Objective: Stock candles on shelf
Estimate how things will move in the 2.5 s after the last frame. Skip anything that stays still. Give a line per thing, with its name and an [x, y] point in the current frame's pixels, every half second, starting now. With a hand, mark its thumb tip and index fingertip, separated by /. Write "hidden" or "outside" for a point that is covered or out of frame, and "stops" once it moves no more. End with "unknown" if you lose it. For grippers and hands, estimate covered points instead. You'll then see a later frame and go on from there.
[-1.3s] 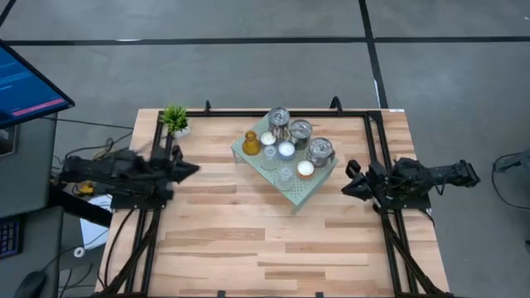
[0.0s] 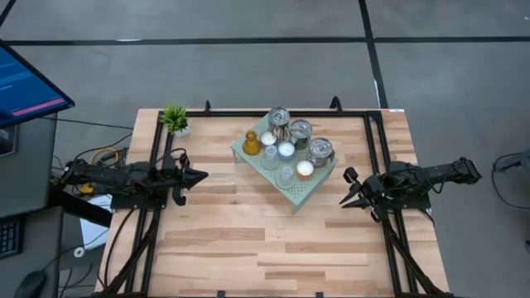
human hand: outside outside [4, 286]/[20, 273] [18, 276]/[38, 273] [25, 274]/[46, 273] [26, 276]/[46, 273]

